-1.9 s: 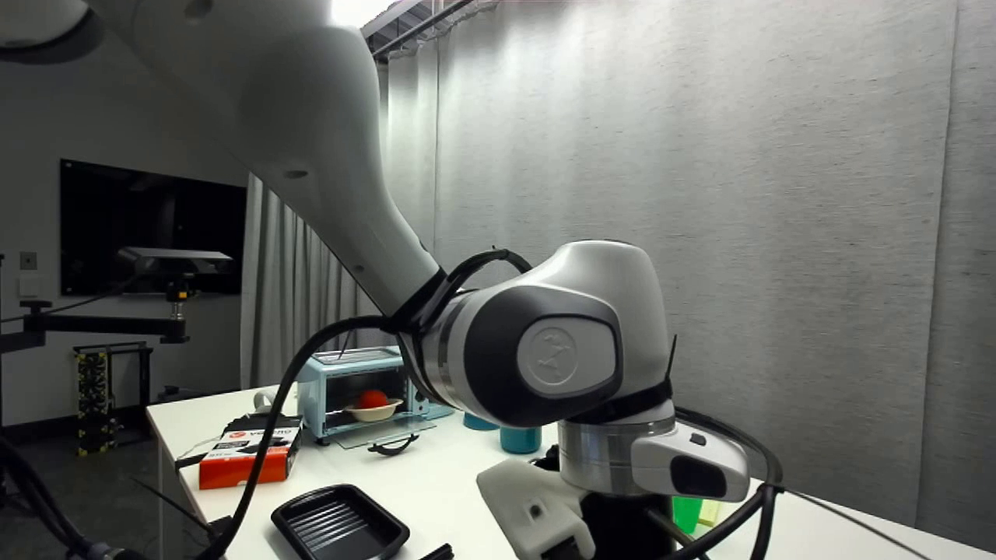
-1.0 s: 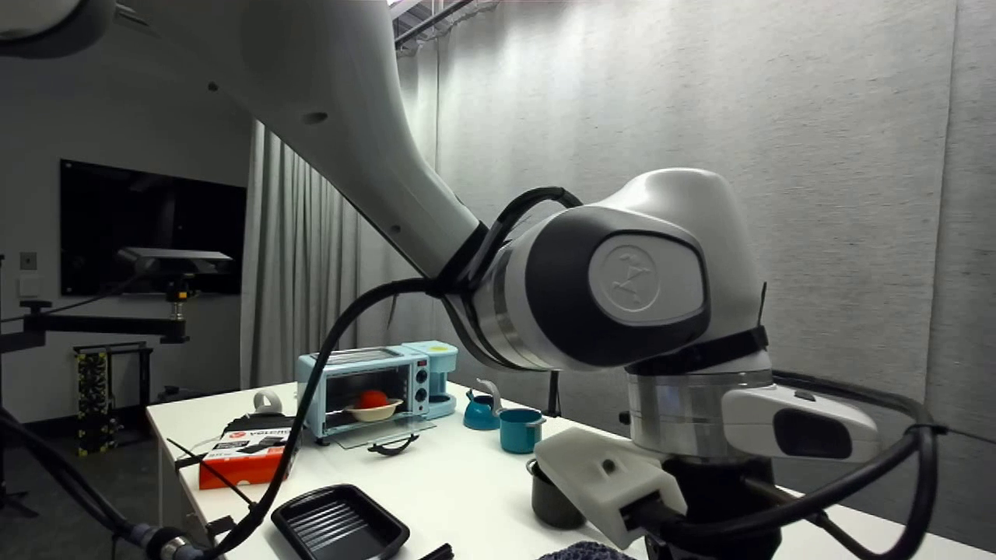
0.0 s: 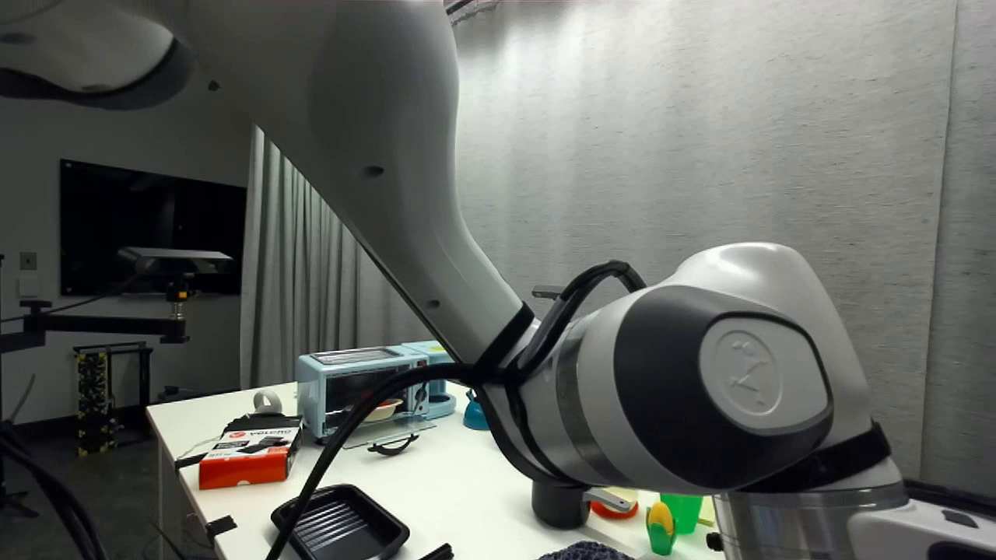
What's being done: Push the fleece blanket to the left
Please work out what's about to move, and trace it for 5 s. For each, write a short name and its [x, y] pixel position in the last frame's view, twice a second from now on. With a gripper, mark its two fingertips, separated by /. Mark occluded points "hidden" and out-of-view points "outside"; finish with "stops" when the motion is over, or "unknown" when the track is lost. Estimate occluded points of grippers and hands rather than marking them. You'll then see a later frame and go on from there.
dark blue fleece blanket: [585, 549] [585, 549] [585, 549] [585, 549] [585, 549] [585, 549] [583, 550] [560, 547] [513, 537] [499, 531] [490, 527]

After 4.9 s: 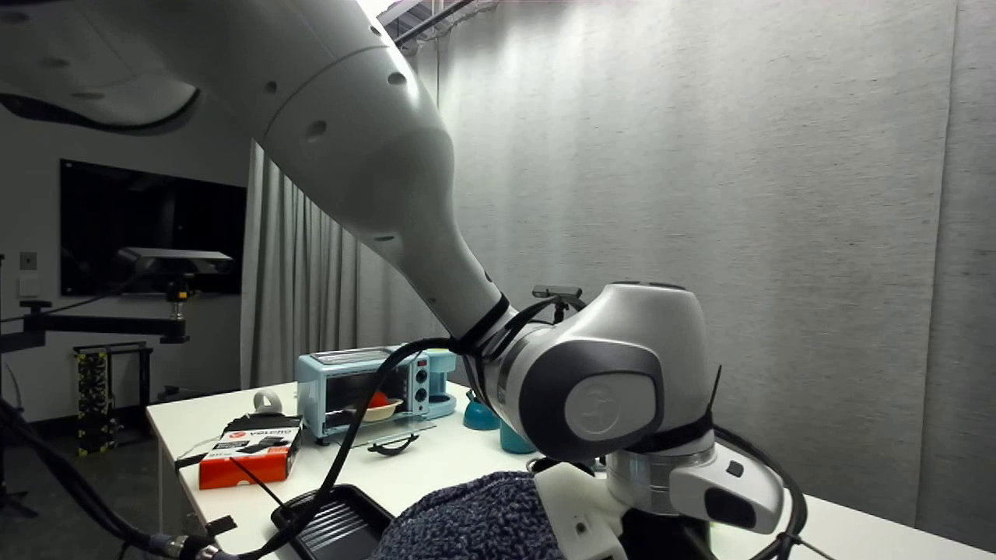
dark blue fleece blanket: [490, 527] [490, 527] [490, 527] [498, 525] [506, 522] [513, 520] [509, 523] [504, 527] stops

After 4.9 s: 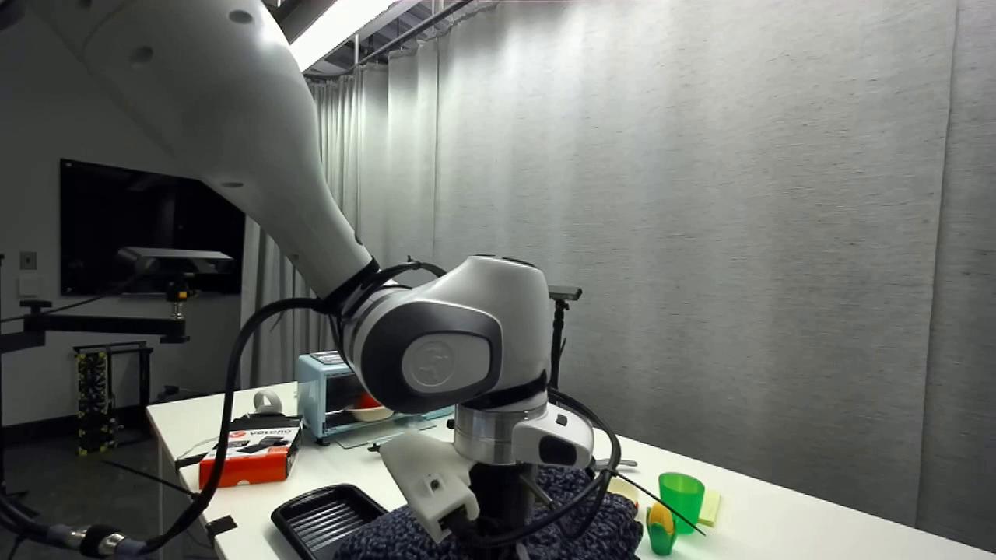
dark blue fleece blanket: [501, 524] [498, 518] [495, 513] [495, 513] [497, 515] [502, 516] [510, 512] [508, 503] [502, 495] [496, 488] [492, 481]
gripper: outside outside [469, 532]/[469, 532] [469, 531]/[469, 531] outside outside outside outside [477, 546]/[476, 546] [458, 523]/[457, 523] [450, 512]/[450, 511]

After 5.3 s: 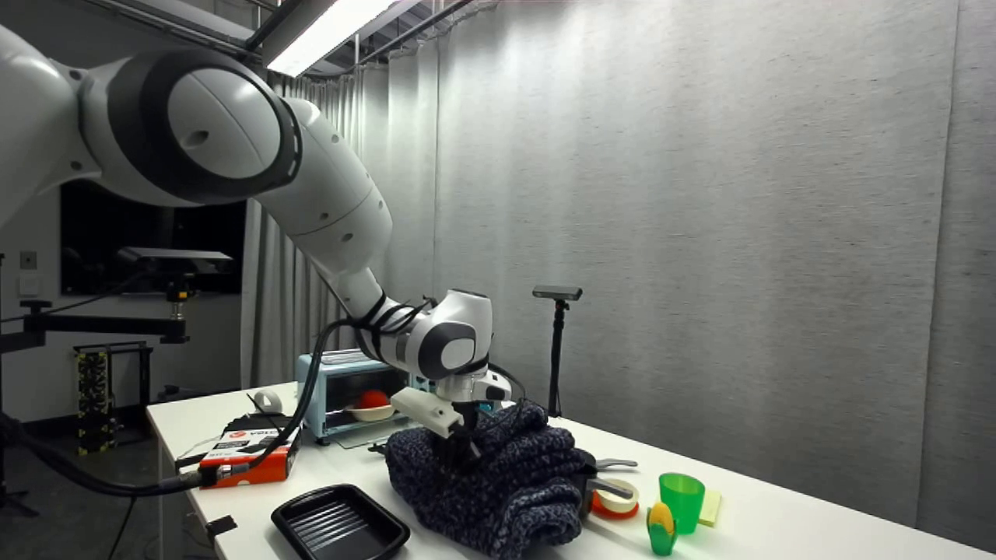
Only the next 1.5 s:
gripper: [452, 488]/[452, 487] [464, 431]/[463, 431] [464, 403]/[463, 403] [468, 385]/[467, 384]

